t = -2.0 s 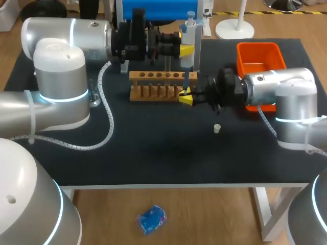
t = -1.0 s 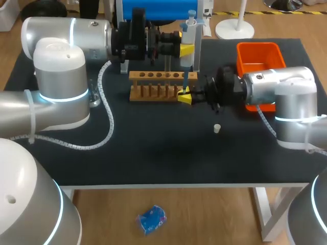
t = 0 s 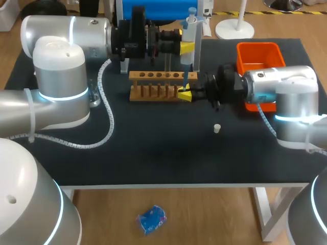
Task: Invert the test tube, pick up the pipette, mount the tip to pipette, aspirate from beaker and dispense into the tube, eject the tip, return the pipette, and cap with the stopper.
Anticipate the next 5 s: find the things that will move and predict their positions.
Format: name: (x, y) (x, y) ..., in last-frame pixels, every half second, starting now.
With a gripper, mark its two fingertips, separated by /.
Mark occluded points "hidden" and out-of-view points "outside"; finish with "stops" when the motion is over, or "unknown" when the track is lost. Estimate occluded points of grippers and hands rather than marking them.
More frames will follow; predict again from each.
white and blue pipette: (188, 46) (188, 46) (188, 46) (188, 45) (188, 45) (188, 48) (188, 50) (188, 50) (185, 48) (159, 40) (139, 42)
translucent blue pipette tip: (183, 94) (183, 94) (183, 94) (183, 93) (183, 93) (183, 95) (182, 97) (182, 97) (180, 95) (157, 89) (142, 90)
robot's left gripper: (194, 38)/(195, 44) (194, 38)/(195, 44) (194, 38)/(195, 44) (194, 38)/(195, 44) (194, 38)/(195, 44) (194, 39)/(195, 45) (194, 41)/(194, 47) (194, 41)/(194, 47) (193, 41)/(194, 47) (160, 30)/(162, 35) (139, 33)/(141, 38)
robot's right gripper: (176, 94)/(176, 93) (176, 93)/(176, 92) (176, 93)/(176, 91) (176, 91)/(176, 90) (176, 91)/(176, 89) (175, 93)/(176, 90) (186, 104)/(183, 86) (209, 106)/(199, 87) (215, 105)/(204, 86) stops

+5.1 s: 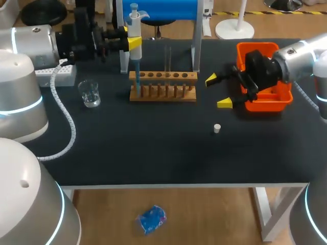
white and blue pipette: (135, 42) (107, 31) (81, 31) (76, 35) (76, 35) (75, 35) (74, 36) (74, 36) (74, 38) (76, 42) (77, 47)
translucent blue pipette tip: (138, 90) (112, 80) (92, 78) (88, 80) (88, 80) (87, 79) (86, 78) (85, 78) (85, 79) (87, 83) (88, 86)
robot's left gripper: (139, 33)/(141, 38) (110, 22)/(113, 26) (80, 22)/(84, 25) (77, 27)/(80, 30) (77, 26)/(81, 30) (76, 26)/(80, 30) (75, 25)/(79, 29) (74, 26)/(78, 30) (74, 29)/(78, 33) (76, 33)/(80, 37) (77, 38)/(81, 42)
robot's right gripper: (215, 105)/(204, 86) (215, 105)/(204, 86) (215, 105)/(204, 86) (186, 111)/(181, 91) (172, 113)/(169, 92) (172, 113)/(169, 92) (167, 115)/(165, 94) (153, 115)/(153, 93) stops

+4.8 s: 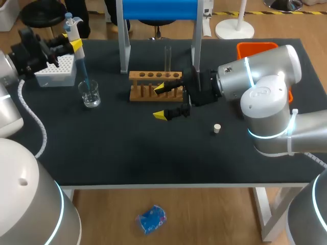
white and blue pipette: (77, 45) (78, 51) (78, 52) (78, 54) (78, 56) (79, 57) stops
translucent blue pipette tip: (88, 85) (89, 88) (89, 89) (90, 91) (90, 91) stops
robot's left gripper: (77, 36)/(81, 40) (79, 42)/(82, 46) (78, 43)/(82, 47) (78, 46)/(82, 49) (79, 47)/(82, 50) (80, 49)/(83, 52) stops
robot's right gripper: (152, 115)/(153, 94) (152, 115)/(153, 94) (151, 116)/(152, 95) (144, 115)/(146, 94) (140, 116)/(143, 95) (140, 116)/(143, 95) (140, 116)/(143, 95) (138, 113)/(140, 92) (138, 96)/(136, 74) (134, 66)/(130, 45) (118, 49)/(112, 30)

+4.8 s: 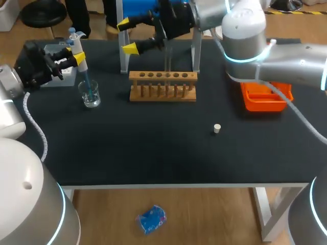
robot's right gripper: (121, 50)/(116, 30) (119, 49)/(112, 30) (108, 39)/(102, 26) (91, 25)/(91, 24) (80, 19)/(80, 19) (78, 20)/(78, 20) (71, 21)/(71, 21) (67, 24)/(67, 24) (66, 27)/(66, 27) (67, 29)/(67, 29) (67, 29)/(67, 29)

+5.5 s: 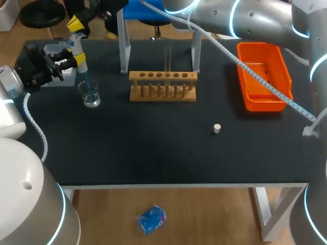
robot's right gripper: (68, 30)/(68, 30) (69, 32)/(69, 32) (69, 34)/(69, 34) (70, 35)/(70, 35) (70, 37)/(70, 37) (70, 37)/(70, 37) (68, 32)/(68, 32) (66, 26)/(66, 26) (67, 23)/(66, 22) (89, 28)/(80, 17) (120, 35)/(111, 18)

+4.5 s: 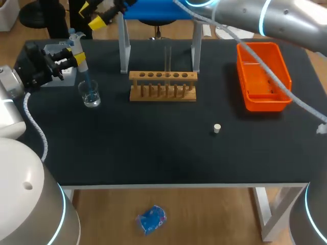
robot's right gripper: (89, 28)/(80, 17) (120, 35)/(111, 18) (127, 40)/(123, 20) (159, 41)/(158, 22) (186, 49)/(186, 30) (191, 54)/(189, 36) (188, 57)/(186, 39) (181, 58)/(180, 41) (179, 58)/(177, 41) stops

